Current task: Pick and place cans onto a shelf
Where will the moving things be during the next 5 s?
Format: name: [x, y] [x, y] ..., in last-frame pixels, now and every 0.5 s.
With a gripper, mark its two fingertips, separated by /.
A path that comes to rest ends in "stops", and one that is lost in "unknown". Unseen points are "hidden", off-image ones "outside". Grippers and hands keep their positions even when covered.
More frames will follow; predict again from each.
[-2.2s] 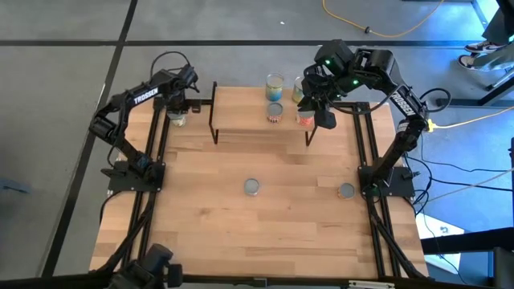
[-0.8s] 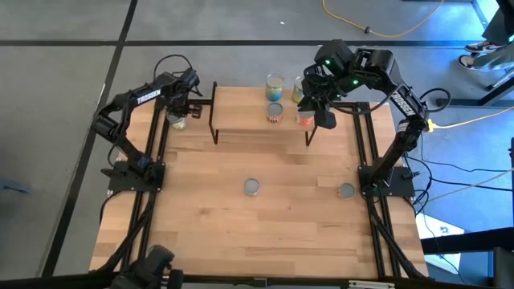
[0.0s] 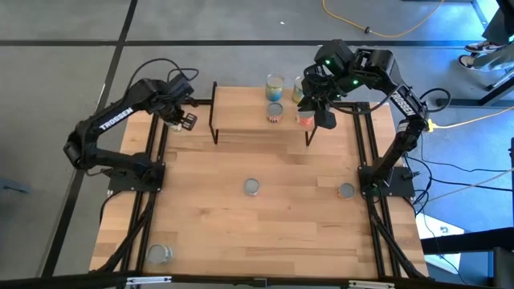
pink and teal labeled can: [175, 121] [200, 103] hidden hidden hidden hidden hidden [239, 119] [241, 112] [247, 98] [248, 96]
robot's left gripper: [178, 119]/[179, 119] [196, 103]/[196, 103] [236, 109]/[236, 109] [237, 119]/[237, 119] [237, 116]/[237, 118] [240, 111]/[241, 114] [240, 129]/[240, 129] [228, 128]/[228, 128] [233, 115]/[233, 115] [239, 99]/[239, 99] [240, 108]/[240, 108]

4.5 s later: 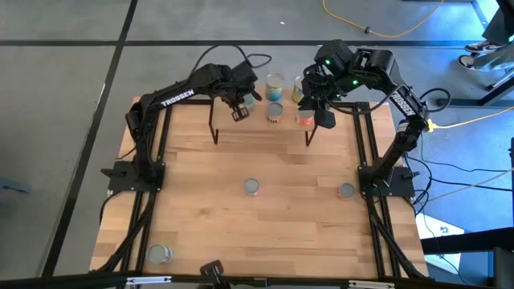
robot's left gripper: [239, 99]/[239, 99] [240, 108]/[240, 108] [245, 104]/[245, 104] [247, 96]/[247, 96] [242, 103]/[242, 103] [224, 142]/[224, 142] [192, 194]/[192, 194] [148, 227]/[148, 227] [146, 237]/[146, 237] [152, 244]/[152, 244] [149, 244]/[149, 244]
robot's right gripper: [299, 110]/[298, 106] [299, 110]/[298, 106] [299, 110]/[298, 106] [299, 102]/[299, 98] [299, 102]/[299, 98] [299, 104]/[299, 99] [298, 115]/[297, 111] [298, 143]/[295, 139] [295, 147]/[292, 144] stops

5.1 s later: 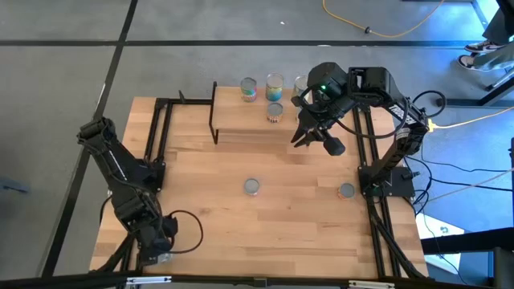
white and green labeled can: [160, 254] [160, 254] [160, 254] [160, 253] [161, 252] [161, 252] [164, 245] [171, 228] [179, 211] [207, 165] [222, 118]
robot's left gripper: [150, 247]/[150, 247] [154, 243]/[154, 245] [157, 239]/[157, 243] [154, 241]/[154, 245] [157, 240]/[157, 244] [159, 242]/[158, 246] [160, 244]/[159, 247] [164, 243]/[164, 243] [174, 211]/[174, 211] [197, 157]/[197, 157] [217, 112]/[217, 112]
robot's right gripper: [295, 147]/[292, 143] [295, 147]/[292, 143] [295, 147]/[292, 143] [295, 147]/[292, 144] [296, 149]/[293, 146] [296, 149]/[293, 146] [296, 149]/[293, 146] [296, 149]/[293, 145] [295, 145]/[292, 141] [292, 130]/[291, 126] [291, 128]/[290, 124]

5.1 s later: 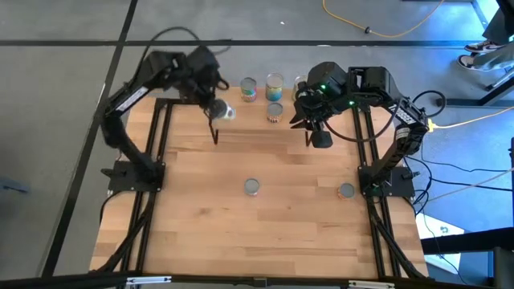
white and green labeled can: [223, 110] [219, 95] stops
robot's left gripper: [215, 103]/[215, 103] [212, 87]/[212, 87] [216, 85]/[216, 85] [215, 80]/[217, 82] [216, 80]/[218, 82] [234, 130]/[233, 132] [226, 177]/[224, 179] [245, 195]/[243, 197] [250, 193]/[249, 196] stops
robot's right gripper: [291, 128]/[290, 124] [290, 121]/[289, 117] [289, 119]/[289, 115] [289, 119]/[289, 115] [292, 119]/[291, 114] [302, 121]/[302, 117] [301, 128]/[301, 124] [310, 130]/[309, 125] stops

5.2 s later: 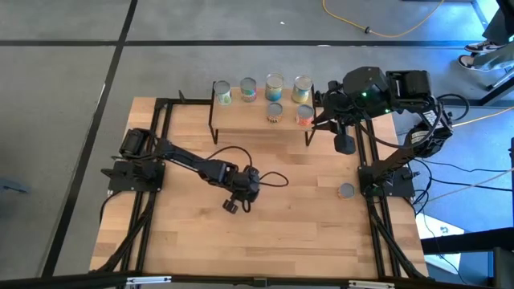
robot's left gripper: [252, 194]/[250, 196] [250, 195]/[250, 196] [246, 191]/[246, 191] [254, 155]/[254, 155] [235, 127]/[235, 127] [230, 123]/[230, 123] [229, 119]/[229, 119] [228, 119]/[229, 120] [232, 111]/[233, 113] [242, 114]/[242, 116] [246, 149]/[245, 151]
robot's right gripper: [312, 129]/[312, 124] [312, 129]/[312, 124] [312, 129]/[312, 124] [312, 129]/[312, 124] [312, 129]/[312, 124] [312, 129]/[312, 124] [312, 127]/[312, 123] [312, 121]/[312, 117] [312, 122]/[312, 117] [333, 123]/[333, 119] [349, 160]/[349, 157]

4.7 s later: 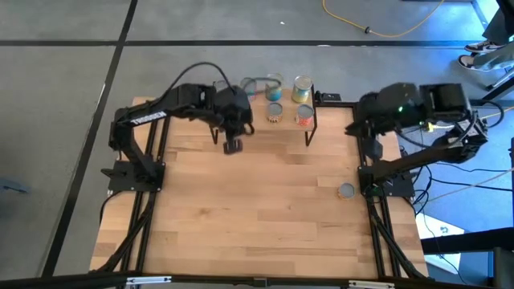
small orange labeled can: [346, 191] [346, 191] [346, 191] hidden hidden hidden hidden hidden hidden hidden [297, 154]
robot's left gripper: [246, 129]/[246, 131] [245, 151]/[245, 154] [245, 152]/[245, 154] [245, 151]/[245, 154] [245, 150]/[245, 152] [245, 150]/[245, 152] [245, 150]/[245, 152] [245, 150]/[245, 152] [245, 150]/[245, 152] [243, 150]/[243, 153] [237, 149]/[237, 151]
robot's right gripper: [344, 133]/[344, 129] [354, 180]/[353, 176] [348, 188]/[347, 185] [346, 186]/[346, 183] [343, 186]/[344, 183] [338, 191]/[340, 189] [341, 196]/[343, 194] [339, 197]/[342, 195] [336, 195]/[336, 195] [318, 192]/[318, 191] [296, 160]/[296, 160]

